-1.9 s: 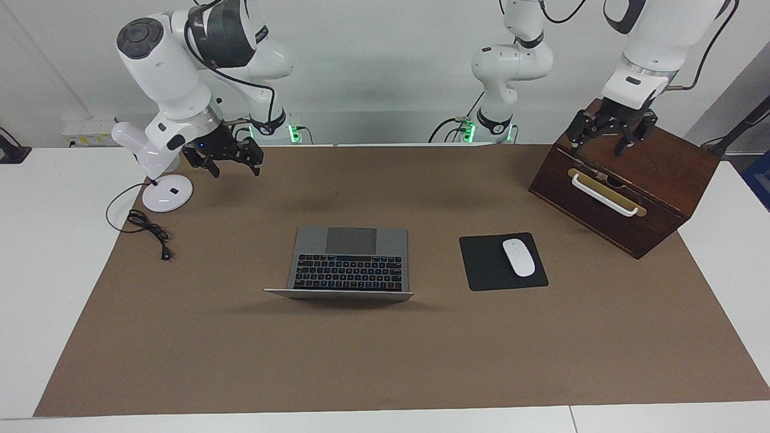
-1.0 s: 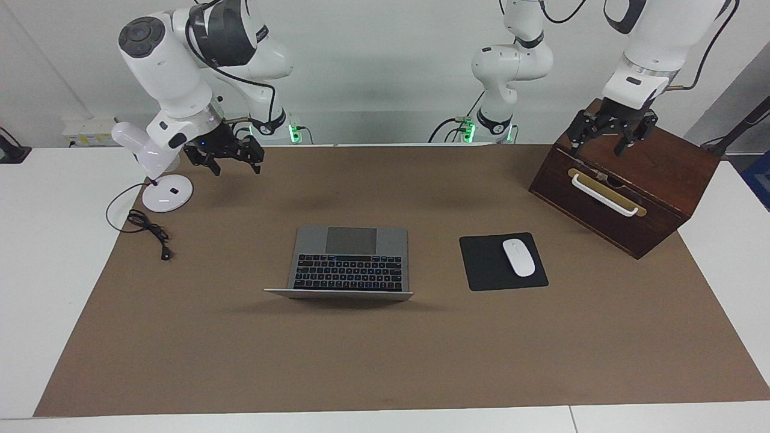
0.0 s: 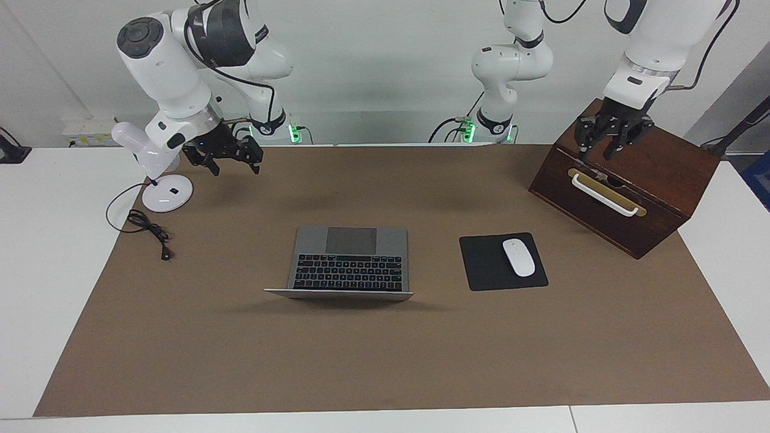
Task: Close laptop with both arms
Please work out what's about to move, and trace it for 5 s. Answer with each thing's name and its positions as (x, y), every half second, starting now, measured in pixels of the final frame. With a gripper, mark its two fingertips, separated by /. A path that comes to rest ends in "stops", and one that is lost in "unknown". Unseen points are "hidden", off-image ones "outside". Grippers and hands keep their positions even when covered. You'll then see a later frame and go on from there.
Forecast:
robot's left gripper: (586, 156)/(603, 156) (597, 159)/(597, 159) (605, 169)/(605, 169) (583, 187)/(584, 187) (545, 205)/(545, 205) (500, 224)/(500, 224) (459, 245)/(460, 245) (427, 245)/(427, 245) (405, 251)/(405, 251) (403, 247)/(403, 247) (400, 244)/(400, 244)
robot's right gripper: (216, 174)/(253, 172) (207, 181)/(245, 177) (167, 209)/(210, 199) (134, 250)/(183, 239) (153, 284)/(202, 269) (196, 298)/(230, 287) (211, 291)/(211, 291) (238, 283)/(238, 282) (267, 272)/(267, 272) (296, 261)/(296, 261) (296, 269)/(296, 269)

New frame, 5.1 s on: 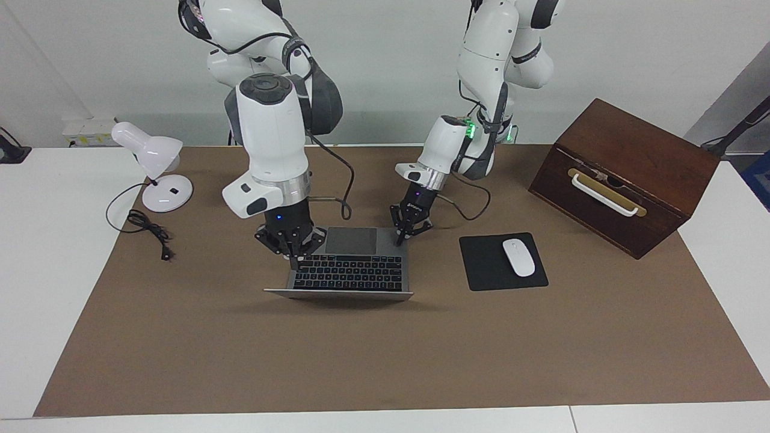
robot's right gripper: (298, 273)/(298, 273) (311, 288)/(312, 288) (316, 299)/(316, 299) (313, 301)/(313, 301) (310, 302)/(311, 302) (323, 318)/(324, 318) (352, 308)/(353, 308) (354, 300)/(354, 300) (361, 264)/(361, 264) (362, 247)/(362, 247) (357, 237)/(357, 237)

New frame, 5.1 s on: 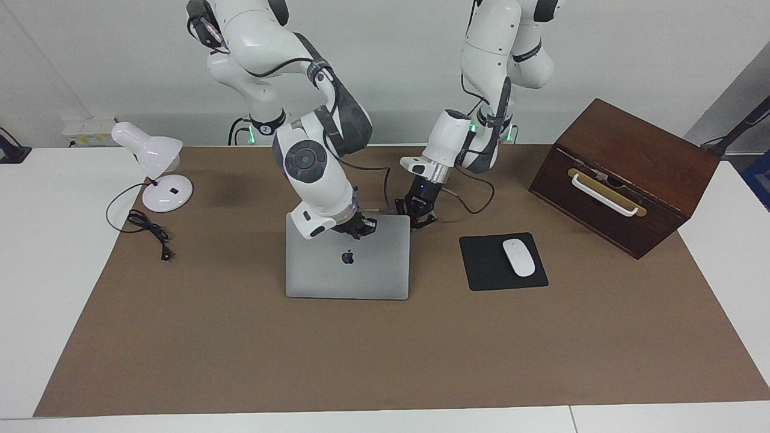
robot's left gripper: (404, 238)/(404, 238) (404, 238)/(404, 238) (404, 238)/(404, 238) (404, 238)/(404, 238) (404, 238)/(404, 238) (404, 238)/(404, 238) (406, 237)/(407, 237) (432, 216)/(432, 216) (468, 191)/(475, 193) (508, 182)/(543, 188) (549, 181)/(585, 184)
robot's right gripper: (357, 237)/(357, 237) (357, 236)/(358, 236) (366, 235)/(366, 235) (370, 236)/(370, 236) (370, 236)/(371, 236) (369, 236)/(369, 236) (348, 230)/(348, 230) (316, 226)/(316, 226) (250, 205)/(250, 205) (204, 170)/(230, 169) (179, 144)/(222, 141)

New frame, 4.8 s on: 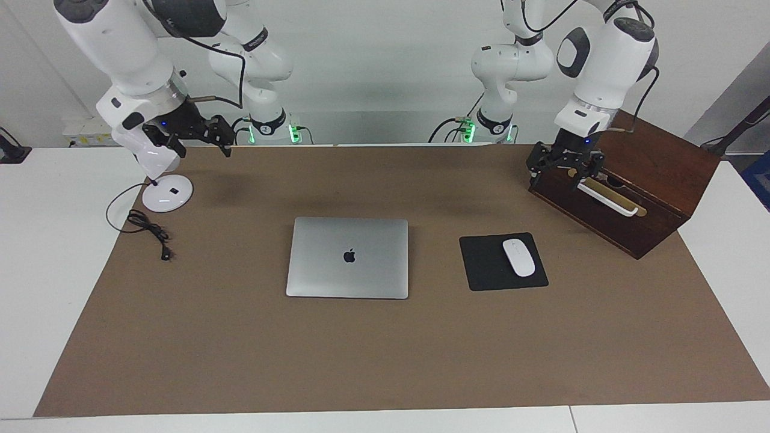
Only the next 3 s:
robot's left gripper: (533, 183)/(568, 187) (571, 172)/(609, 172) (592, 152)/(633, 152) (587, 151)/(627, 151) (585, 151)/(624, 150) (589, 155)/(628, 154) (590, 156)/(629, 154)
robot's right gripper: (186, 157)/(227, 156) (165, 142)/(209, 138) (168, 141)/(210, 139) (171, 139)/(213, 138) (171, 139)/(213, 137) (171, 138)/(213, 137) (159, 135)/(203, 137)

